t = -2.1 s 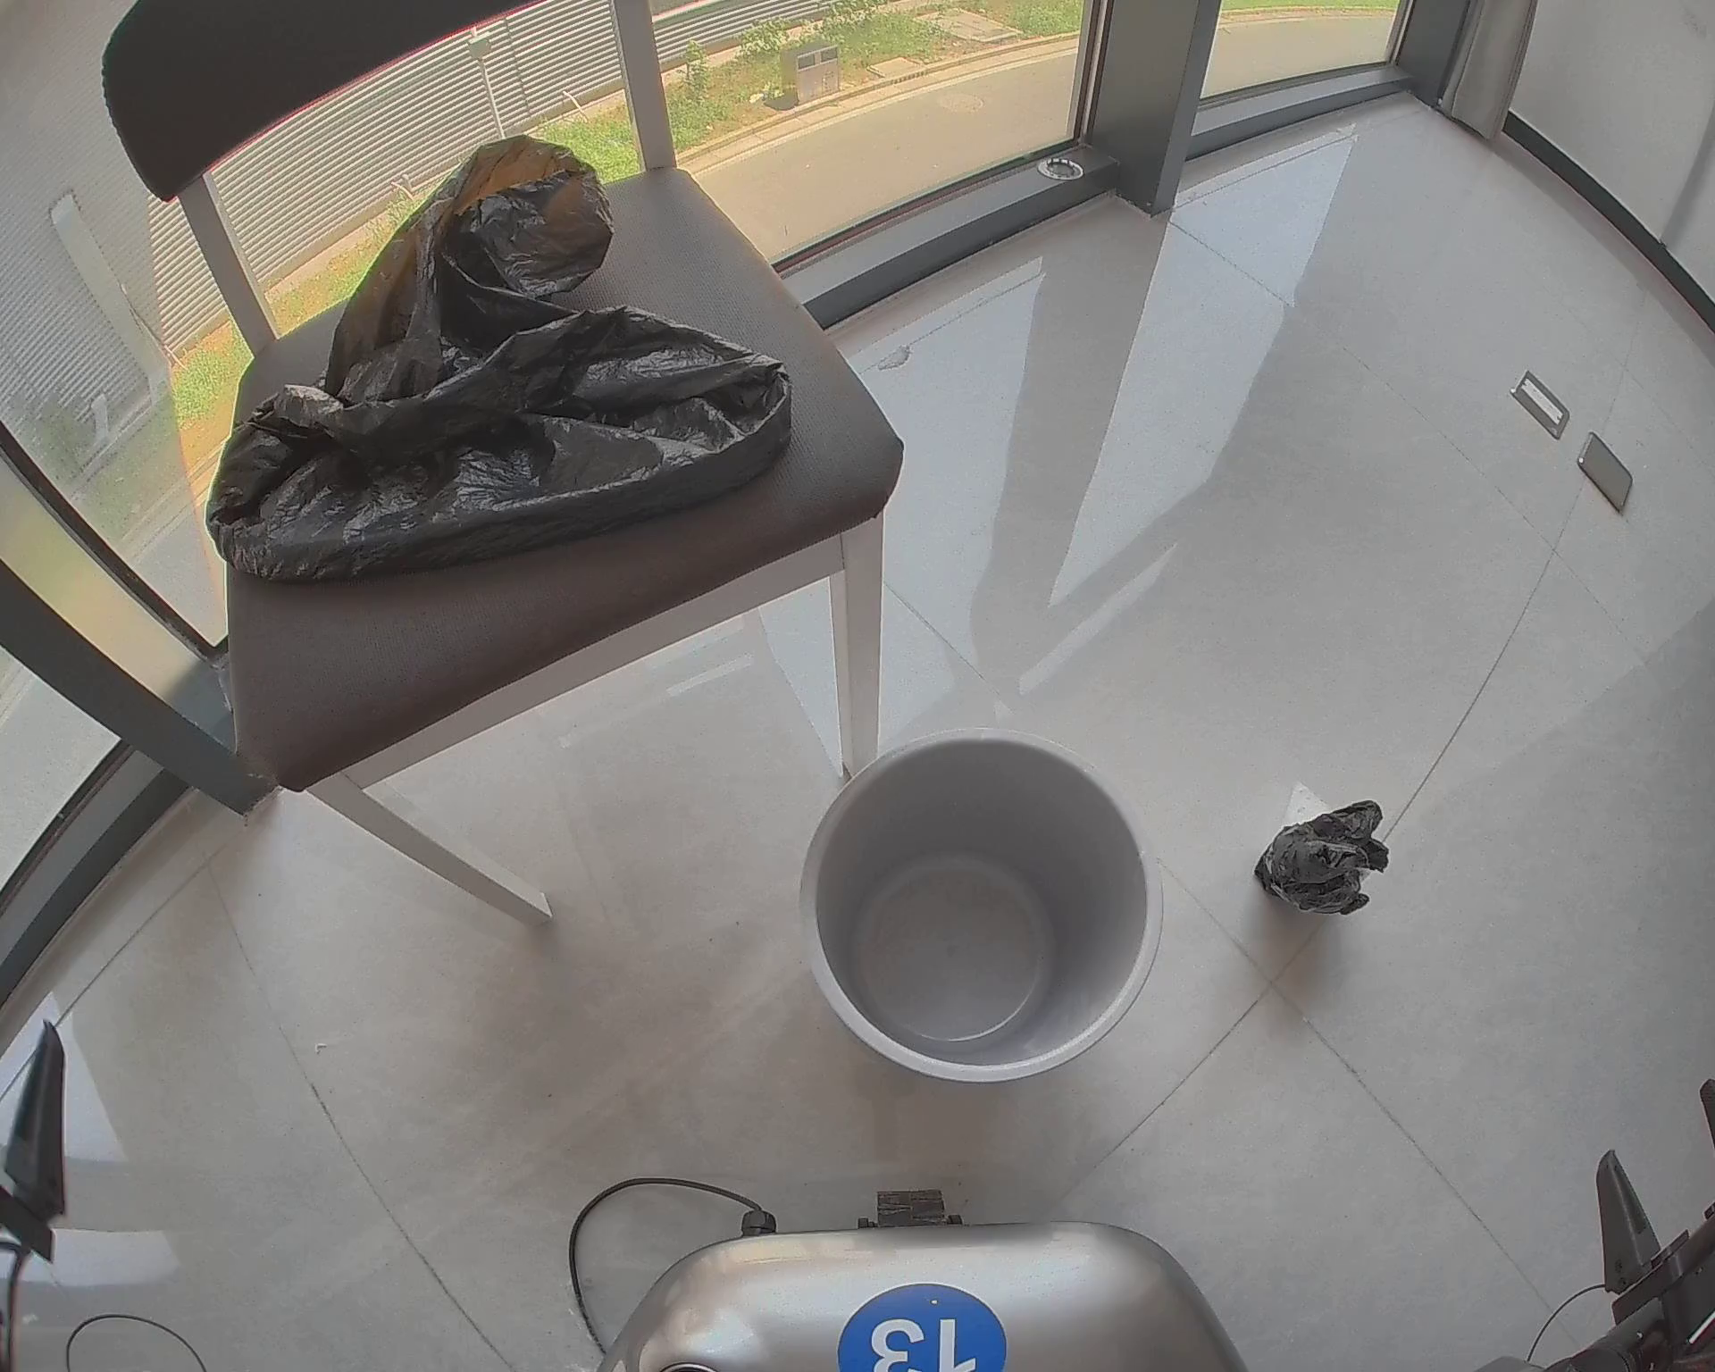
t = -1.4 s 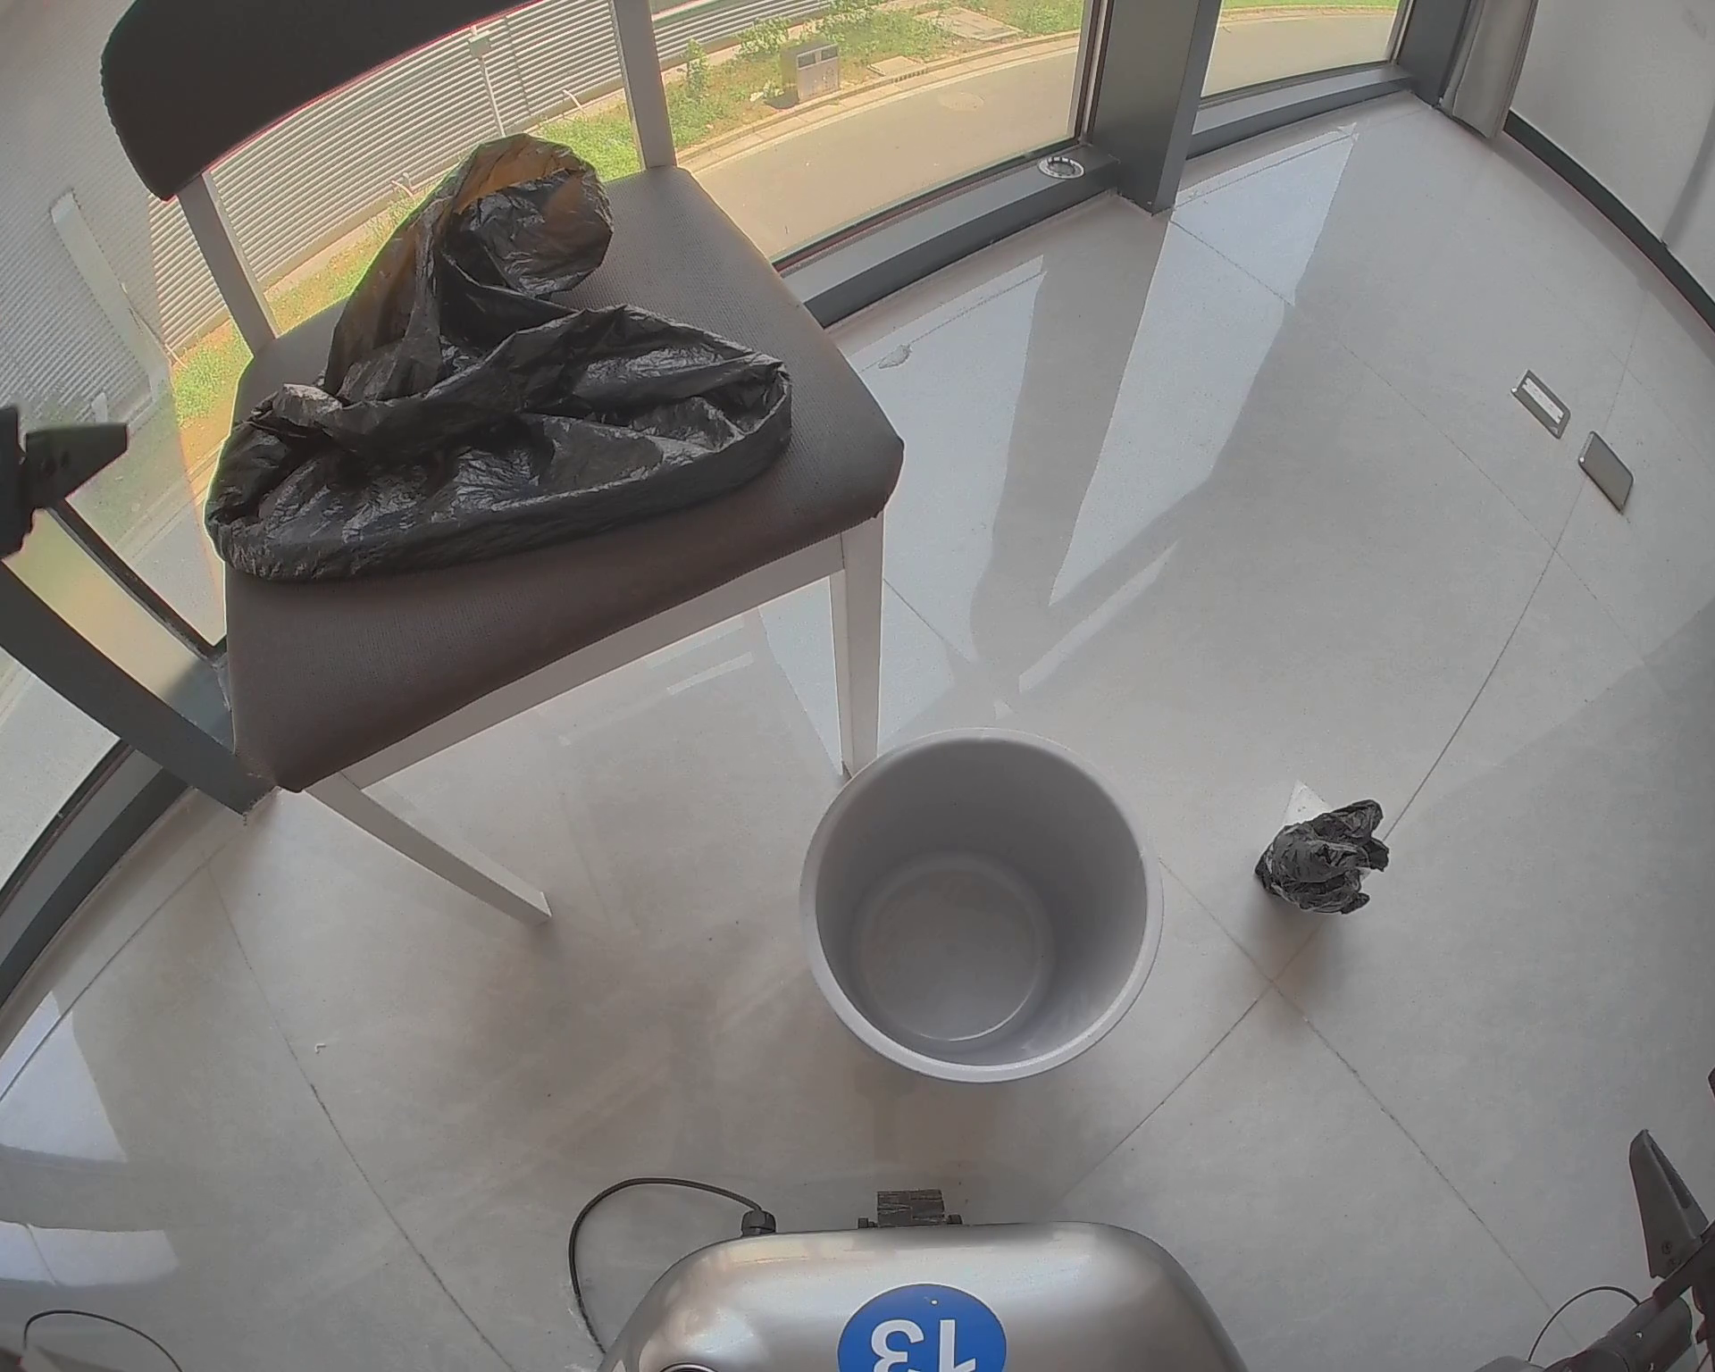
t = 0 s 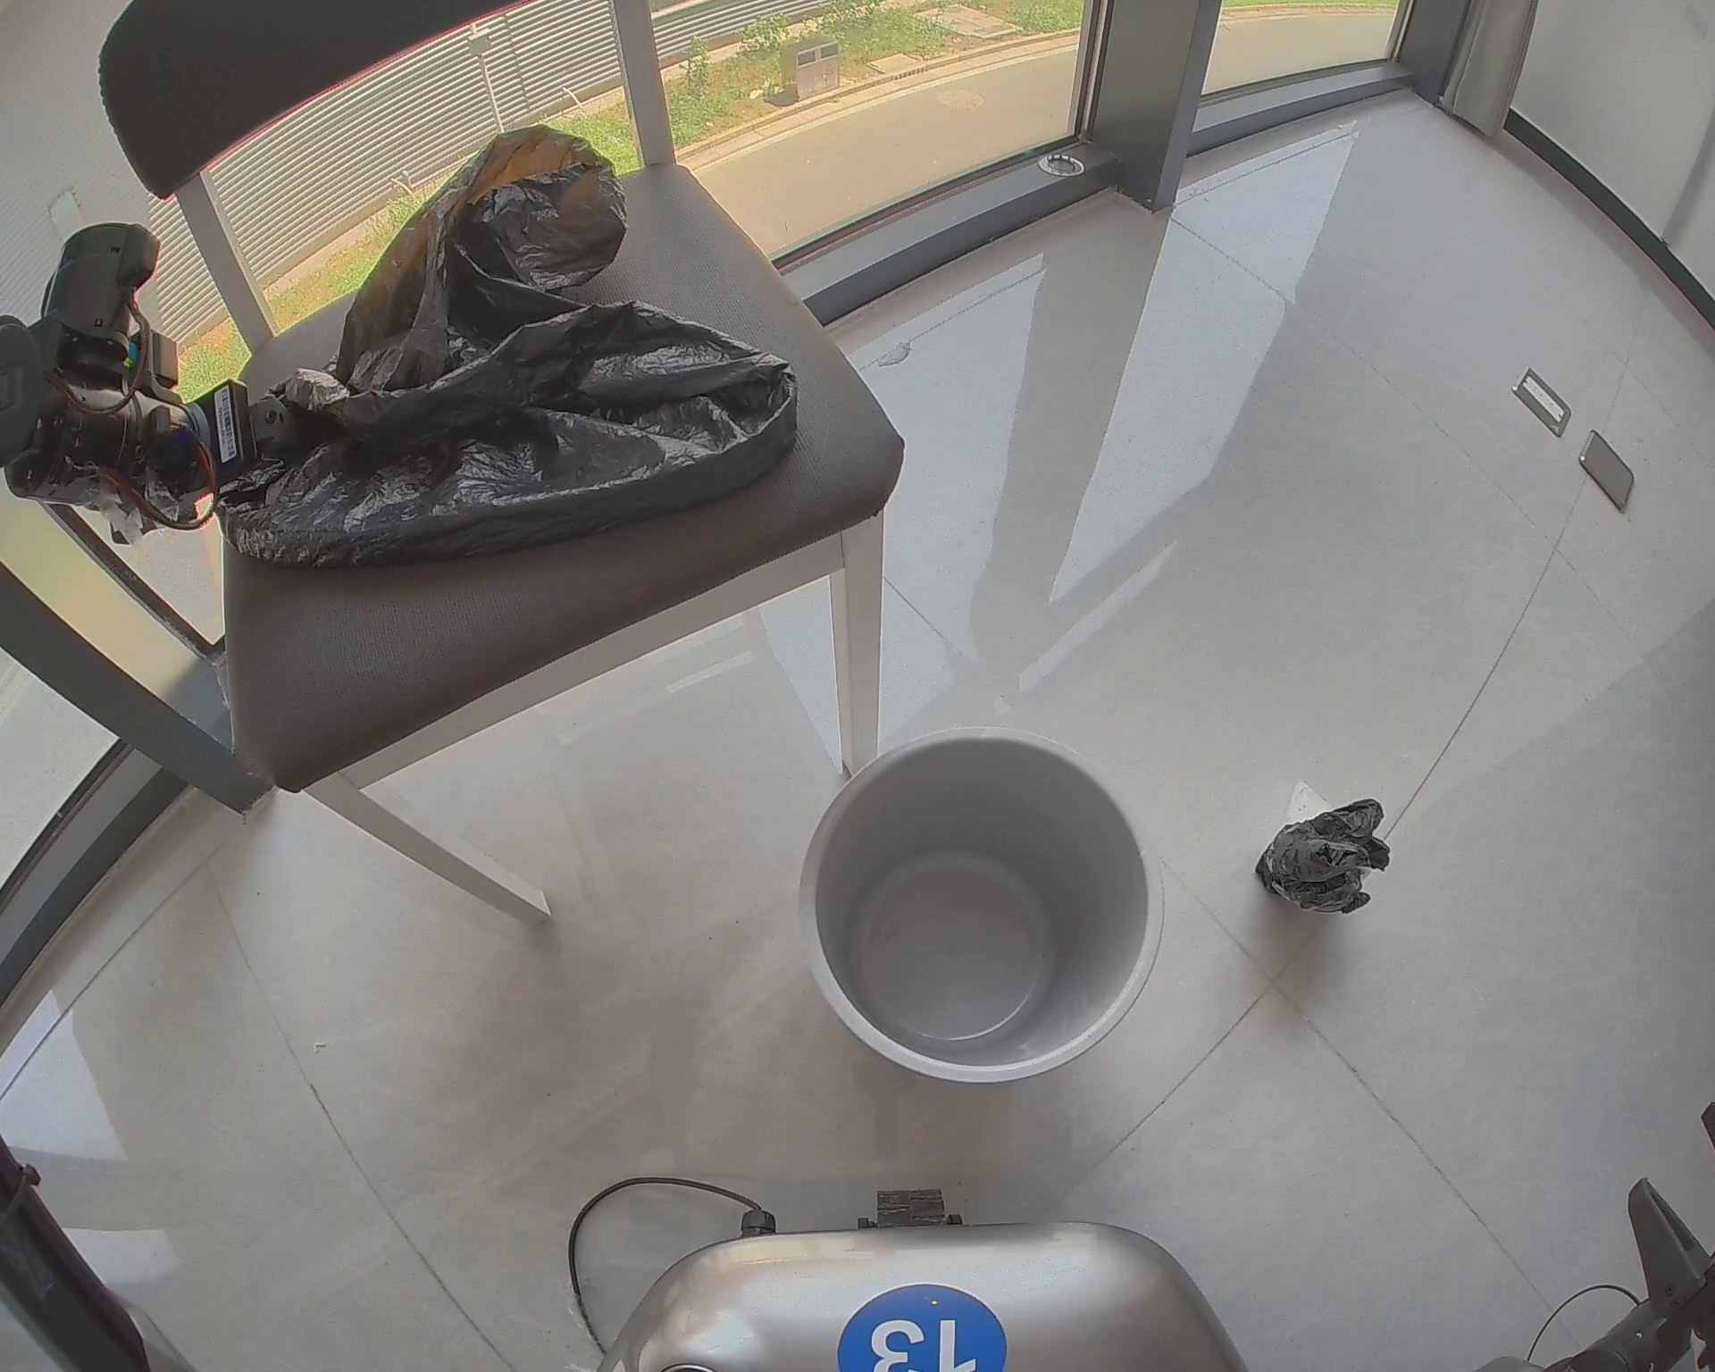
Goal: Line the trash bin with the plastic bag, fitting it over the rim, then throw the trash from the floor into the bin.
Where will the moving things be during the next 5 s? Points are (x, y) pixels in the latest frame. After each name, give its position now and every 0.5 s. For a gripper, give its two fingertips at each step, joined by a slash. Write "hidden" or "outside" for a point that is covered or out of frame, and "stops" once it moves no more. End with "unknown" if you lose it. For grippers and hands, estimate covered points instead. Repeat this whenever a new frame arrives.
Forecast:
black plastic bag: (501, 389) (510, 385) (587, 373) (725, 380) (819, 426) (723, 394) (716, 192) (841, 301) (821, 255) stops
robot's left gripper: (197, 515)/(305, 457) (248, 488)/(254, 485) (293, 435)/(298, 432) (483, 295)/(491, 292) (720, 263)/(732, 259) (627, 22)/(638, 14) outside outside stops
robot's right gripper: (1648, 1175)/(1712, 1108) (1653, 1172)/outside outside (1634, 917)/(1696, 833) (1480, 900)/(1542, 797) (1404, 1037)/(1467, 901) (1319, 1007)/(1387, 860) (1157, 823)/(1246, 686) (934, 689)/(1070, 581) (839, 703)/(994, 594) (883, 600)/(892, 595)

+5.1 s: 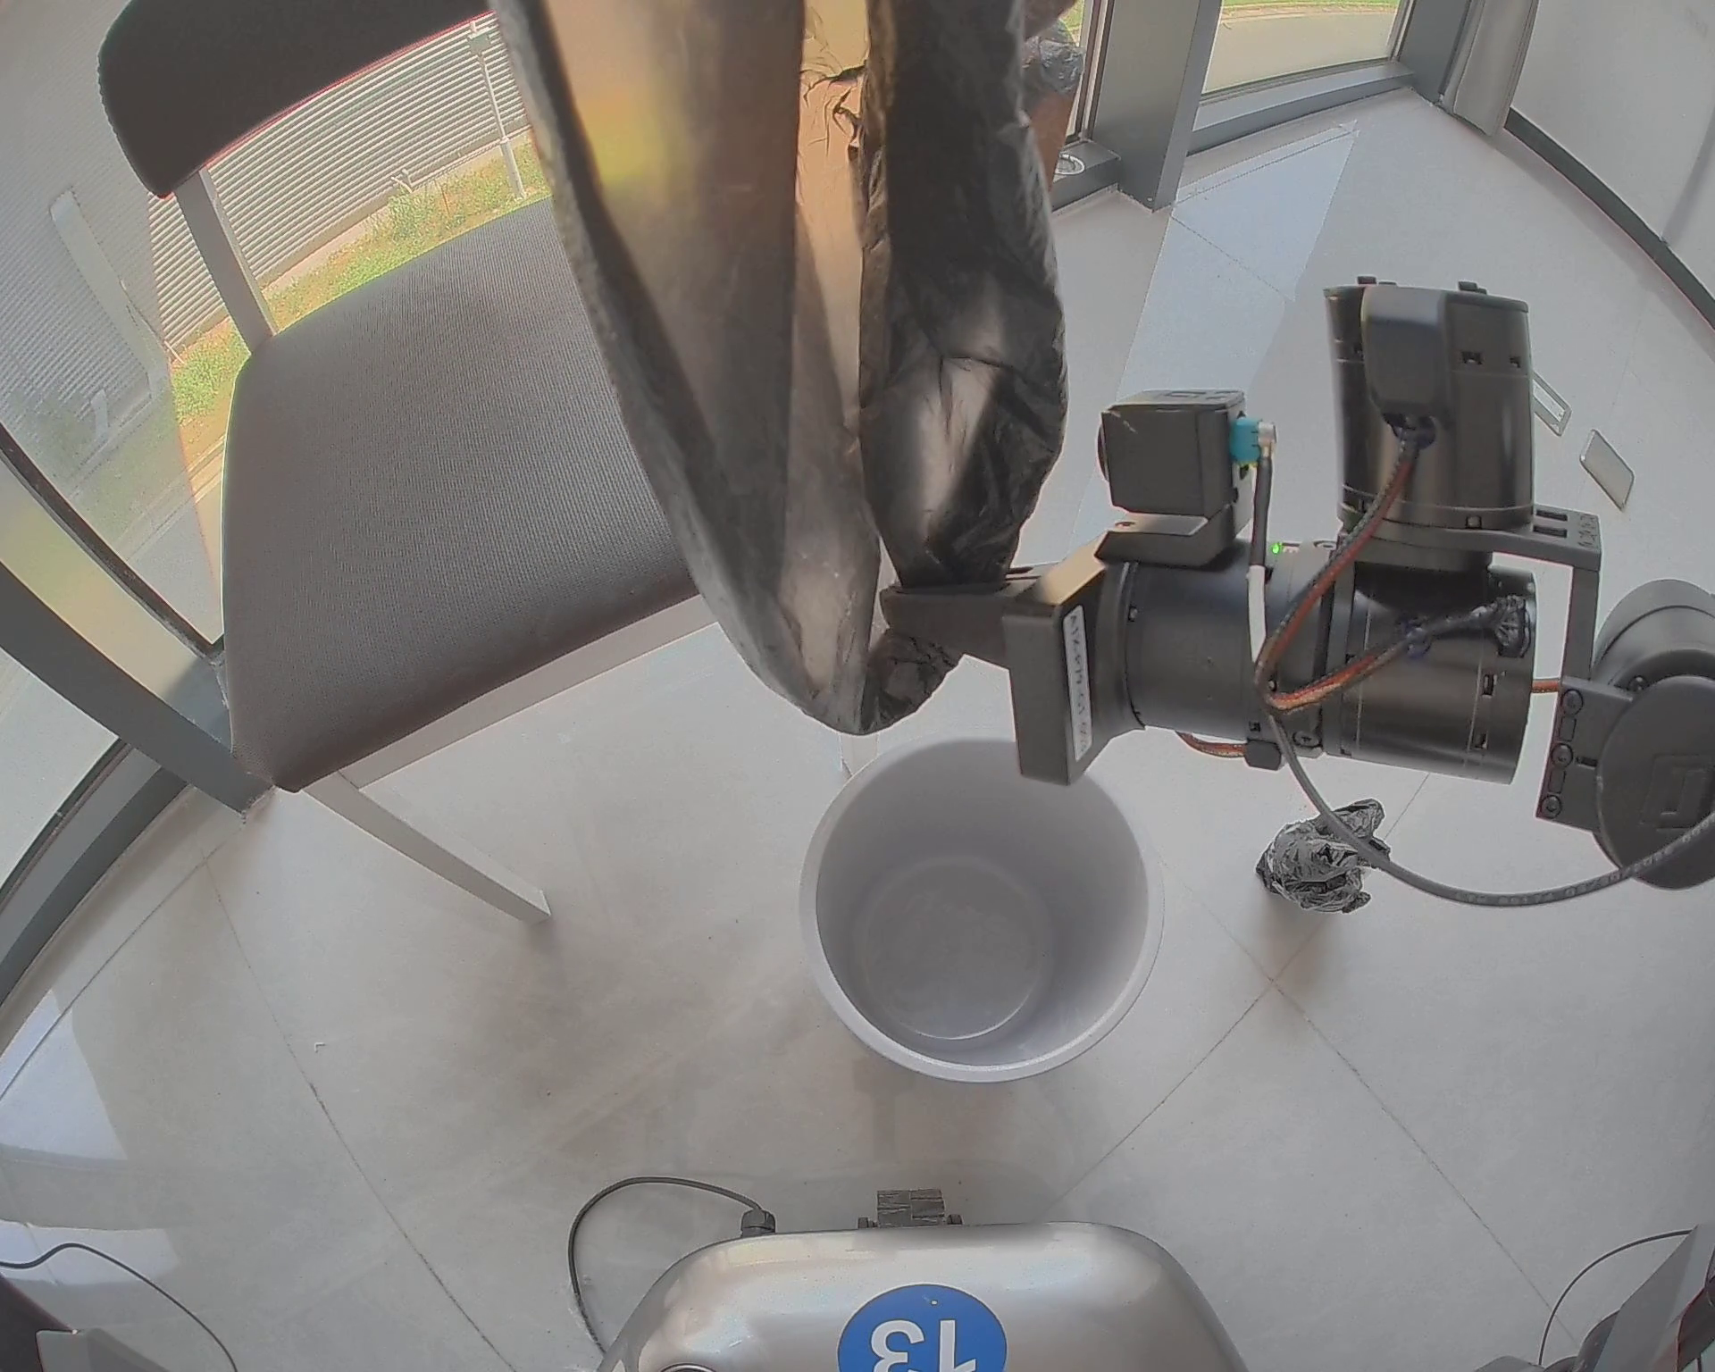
black plastic bag: (809, 255) (983, 415) (1243, 812) (1166, 871) (1089, 929) (1074, 966) (1080, 974) (1013, 920) (1031, 886) (1027, 876) (1014, 872)
robot's left gripper: outside outside (1031, 544)/(1046, 540) (901, 835)/(912, 834) (854, 872)/(864, 871) (959, 842)/(968, 840) (930, 844)/(937, 843) (827, 780)/(834, 778) (831, 765)/(838, 763) (831, 751)/(837, 749) (821, 800)/(827, 798)
robot's right gripper: (886, 602)/(893, 598) (1079, 779)/(1084, 773) (1415, 1154)/(1417, 1145) (1301, 1245)/(1303, 1237) (1107, 1160)/(1110, 1153) (1189, 1139)/(1192, 1134) (1218, 1136)/(1221, 1131) (1142, 1055)/(1145, 1051) (1179, 1002)/(1182, 998) (1215, 942)/(1219, 940) (1176, 956)/(1179, 954)

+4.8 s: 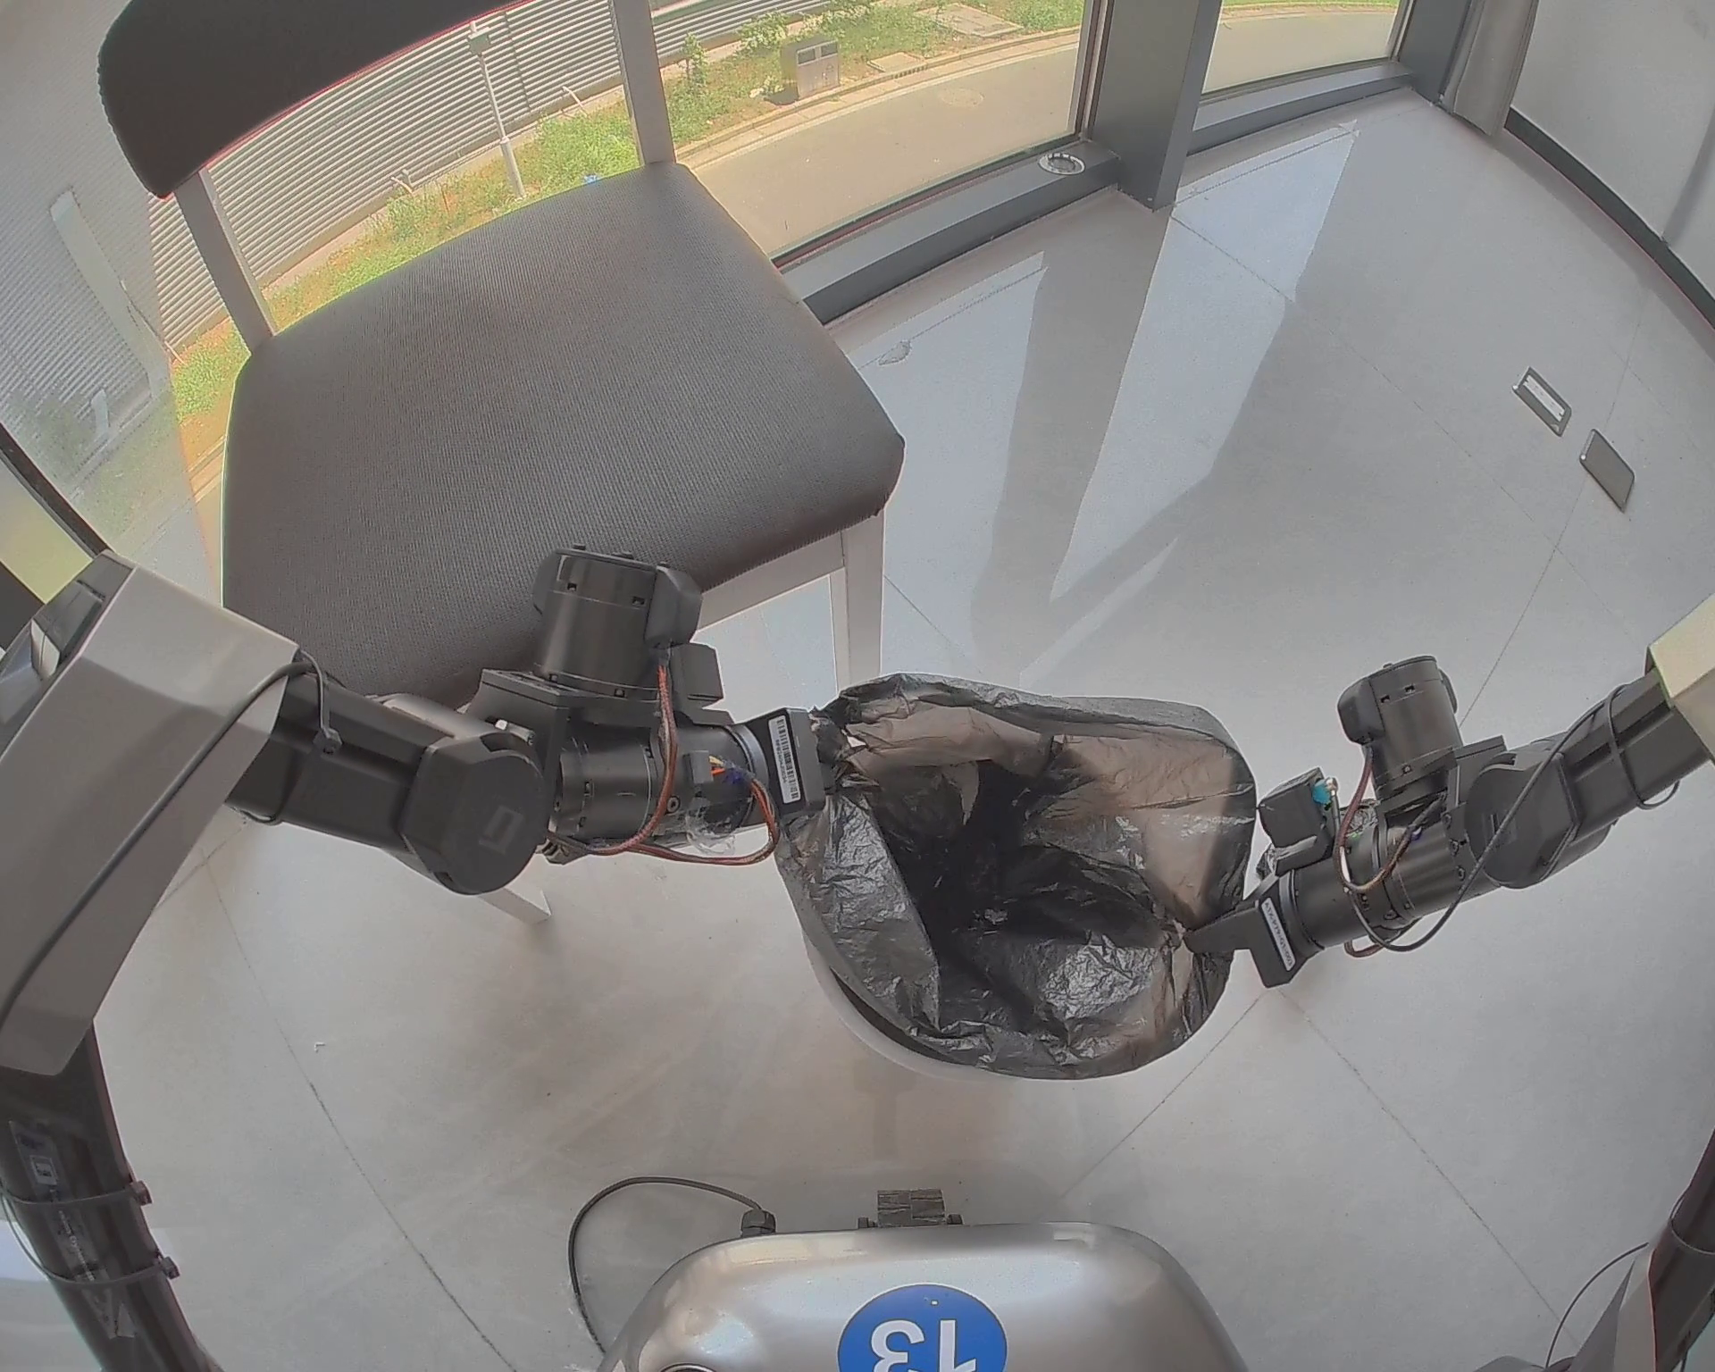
black plastic bag: (1018, 871) (1008, 874) (983, 871) (970, 865) (960, 866) (966, 886) (975, 883) (981, 882) (932, 874) (983, 900) (983, 900)
grey trash bin: (981, 906) (981, 906) (981, 900) (979, 893) (978, 887) (976, 886) (981, 883) (983, 882) (938, 874) (983, 900) (983, 900)
robot's left gripper: (825, 787)/(831, 785) (803, 796)/(809, 795) (777, 780)/(782, 779) (768, 771)/(774, 770) (749, 768)/(755, 767) (683, 804)/(803, 788) (715, 810)/(843, 811) (814, 829)/(946, 840) (767, 850)/(894, 860) (819, 820)/(949, 828) (855, 796)/(991, 802)
robot's right gripper: (1189, 941)/(1192, 938) (1179, 936)/(1183, 933) (1166, 938)/(1202, 911) (1142, 944)/(1218, 881) (1136, 955)/(1212, 881) (1135, 954)/(1211, 879) (1094, 981)/(1170, 895) (1095, 1020)/(1170, 927) (1103, 1010)/(1178, 919) (1103, 1004)/(1179, 915) (1105, 1035)/(1179, 949)

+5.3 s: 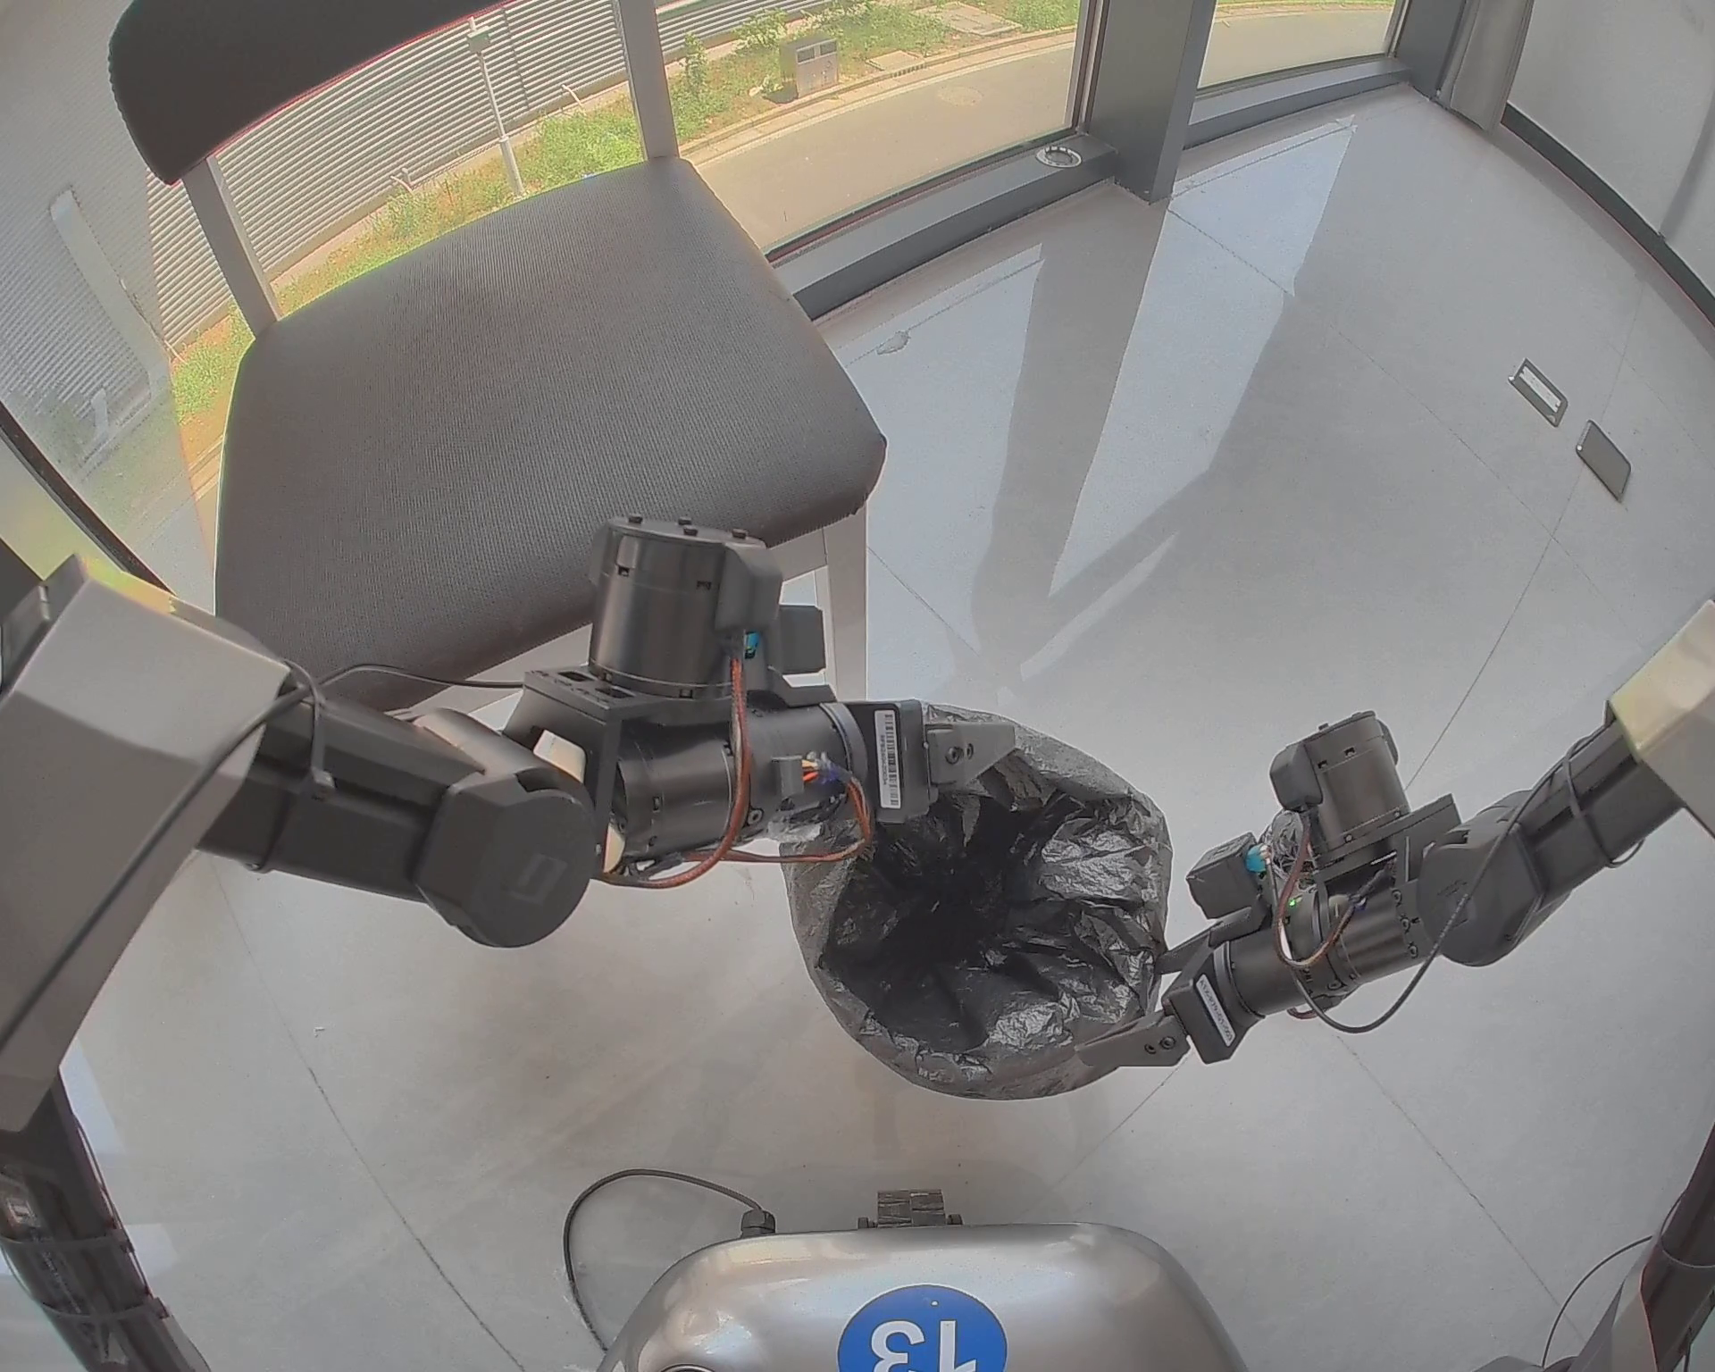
robot's left gripper: (866, 744)/(1010, 747) (862, 696)/(1015, 697) (848, 681)/(1002, 680) (845, 690)/(998, 689) (836, 745)/(987, 751) (834, 745)/(984, 751) (827, 761)/(978, 791) (824, 795)/(975, 849) (798, 805)/(948, 873) stops
robot's right gripper: (1083, 1048)/(1157, 969) (1054, 1050)/(1129, 985) (1045, 1031)/(1120, 968) (1086, 1005)/(1163, 932) (1134, 1126)/(1204, 1030) (1083, 1095)/(1155, 1003) (1276, 976)/(1350, 899) (1352, 887)/(1431, 822) (1355, 883)/(1432, 824) (1321, 852)/(1396, 798) (1301, 868)/(1370, 818)

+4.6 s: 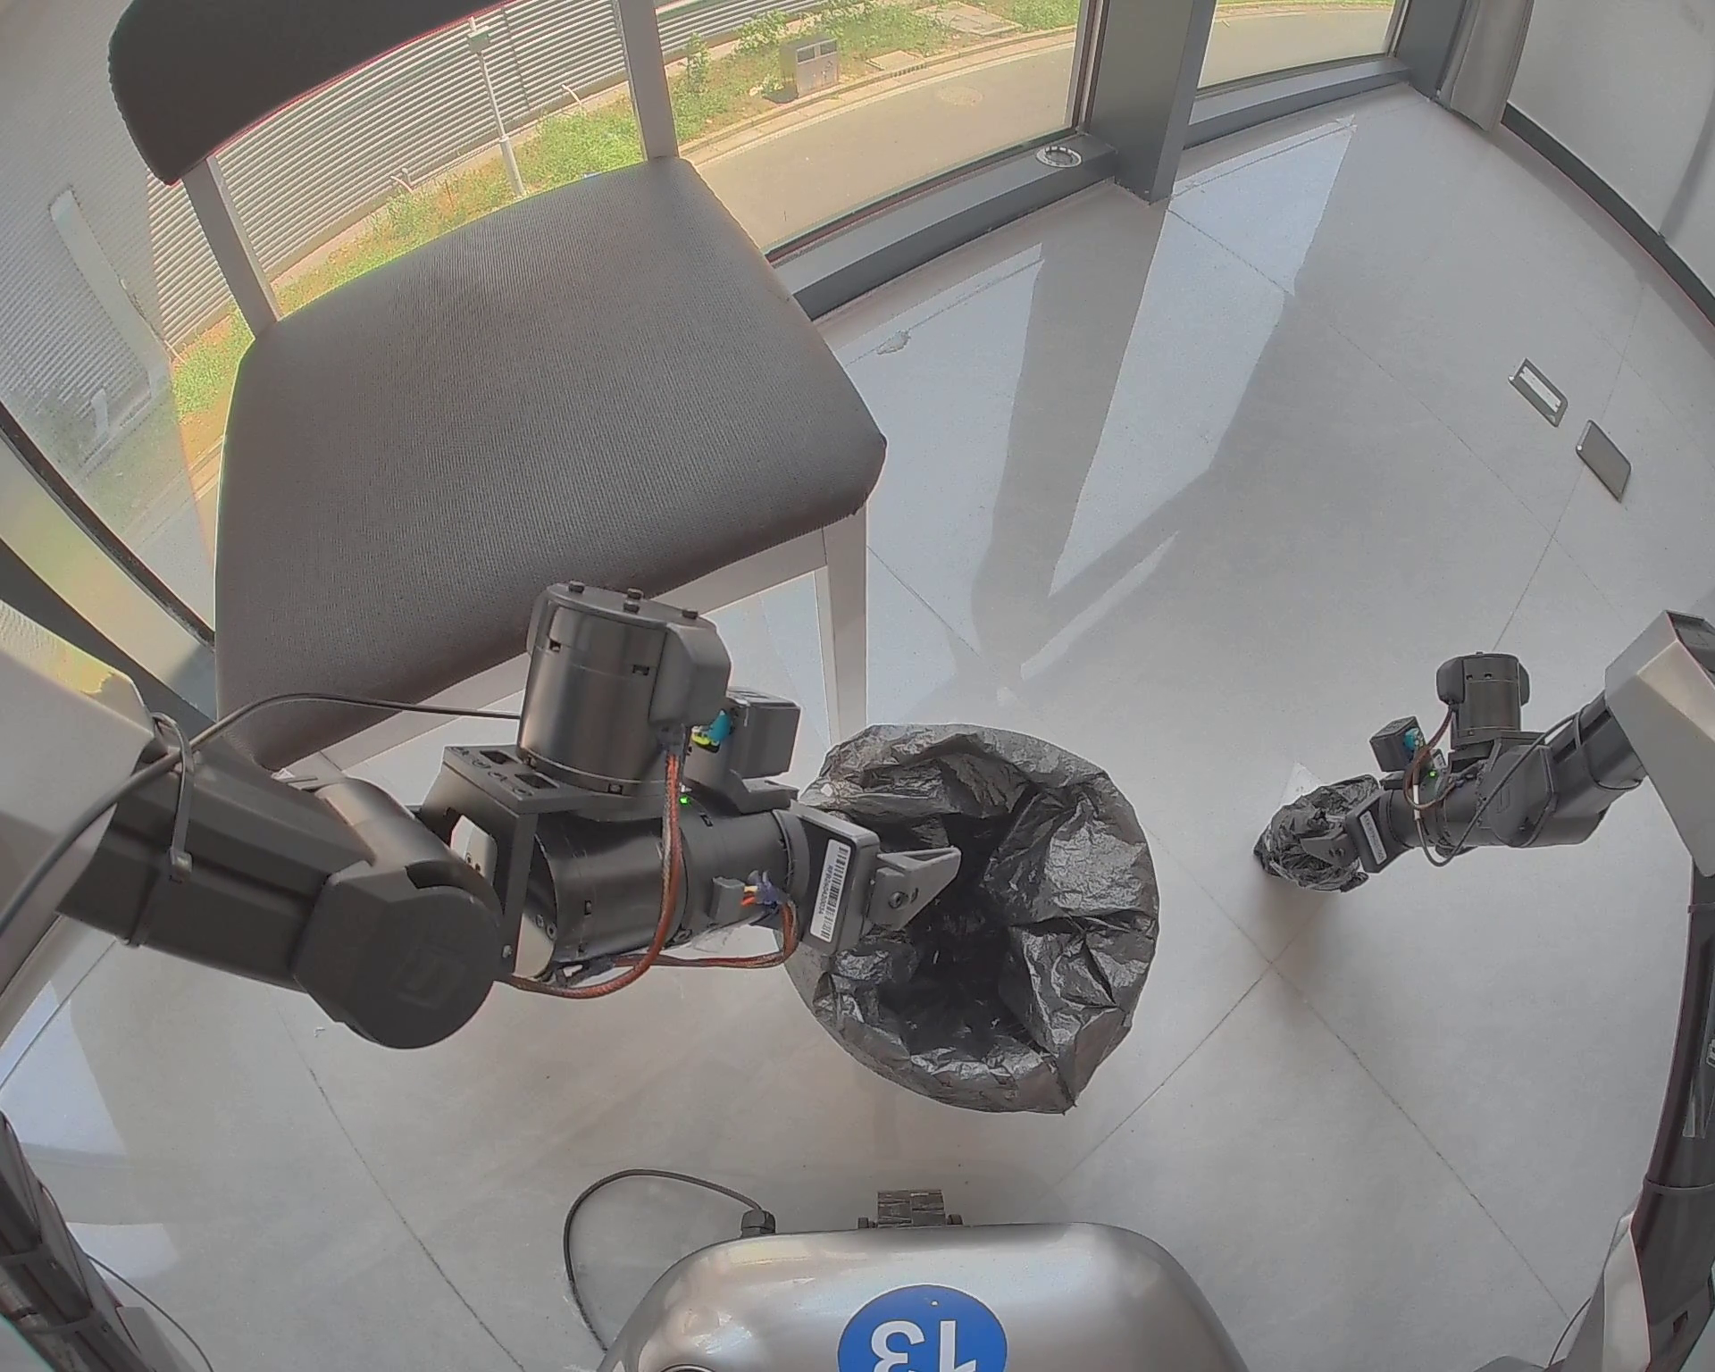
crumpled black and white trash: (1318, 836) (1319, 836) (1326, 836) (1365, 806) (1372, 728) (1249, 727) (1141, 798) (1069, 858) (969, 965) stops
robot's left gripper: (799, 804)/(949, 869) (797, 807)/(947, 871) (795, 815)/(946, 881) (773, 842)/(925, 908) (728, 896)/(878, 968) (698, 916)/(846, 989) (690, 926)/(837, 999) (685, 927)/(832, 1002) (678, 927)/(826, 1004) (677, 929)/(825, 1006) (643, 921)/(792, 999)
robot's right gripper: (1313, 841)/(1387, 788) (1317, 868)/(1360, 836) (1345, 853)/(1349, 850) (1388, 829)/(1392, 826) (1410, 727)/(1414, 723) (1305, 736)/(1309, 729) (1187, 836)/(1191, 827) (1115, 899)/(1119, 890) (1050, 984)/(1104, 857) (1049, 1000)/(1118, 844) (1192, 922)/(1294, 799)

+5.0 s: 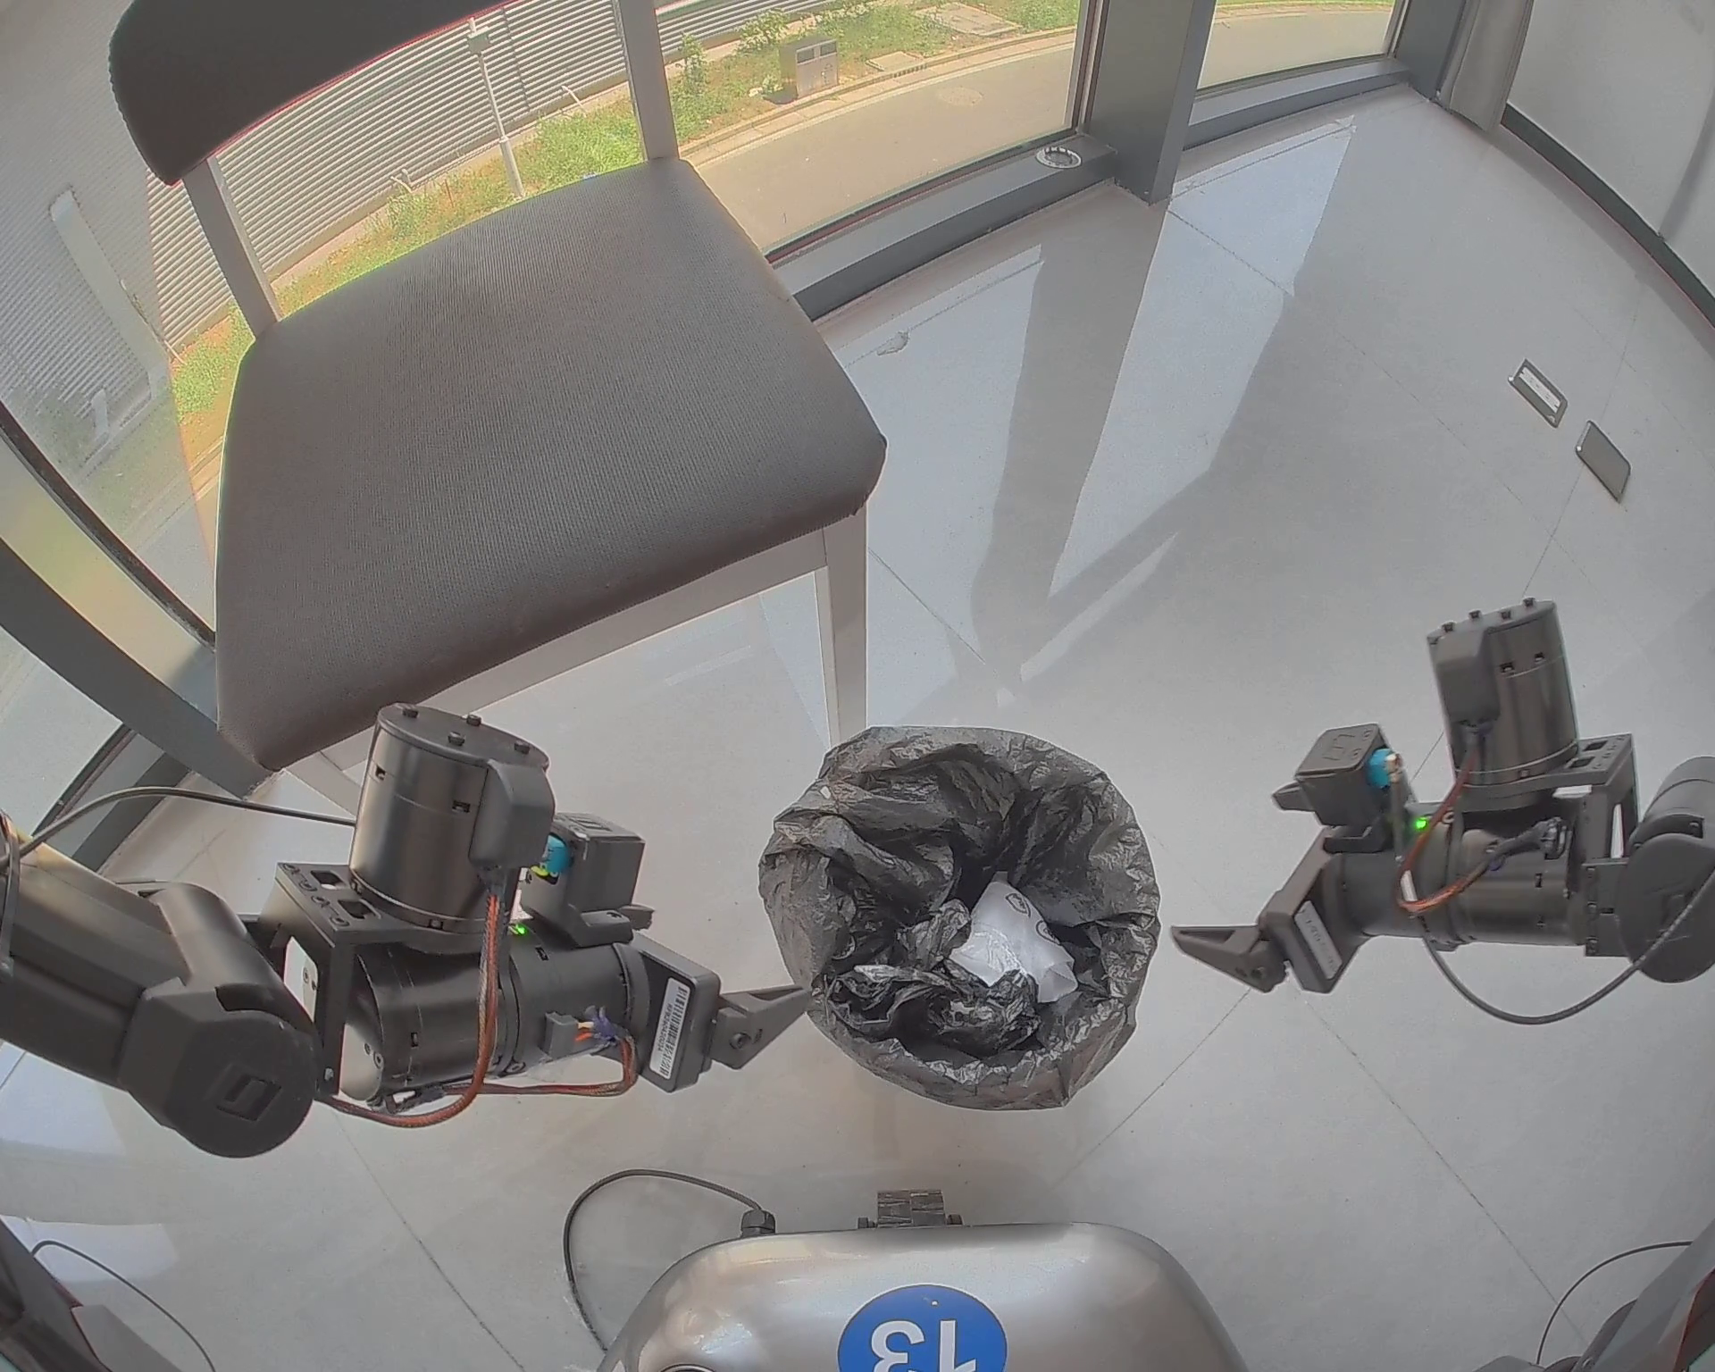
robot's left gripper: (653, 924)/(801, 1002) (476, 810)/(638, 878) (117, 817)/(267, 888) outside outside/(28, 1108) outside/(69, 1132) outside/(76, 1137) (18, 1125)/(136, 1160) (106, 1160)/(237, 1241) (49, 1132)/(171, 1183) (100, 1152)/(229, 1230)
robot's right gripper: (1177, 927)/(1277, 802) (1446, 876)/(1559, 774) (1656, 963)/outside (1709, 1079)/outside (1660, 1107)/outside (1666, 1096)/outside (1693, 1071)/outside (1653, 1099)/outside (1597, 1159)/(1698, 1065) (1618, 1133)/outside (1574, 1204)/(1661, 1102)

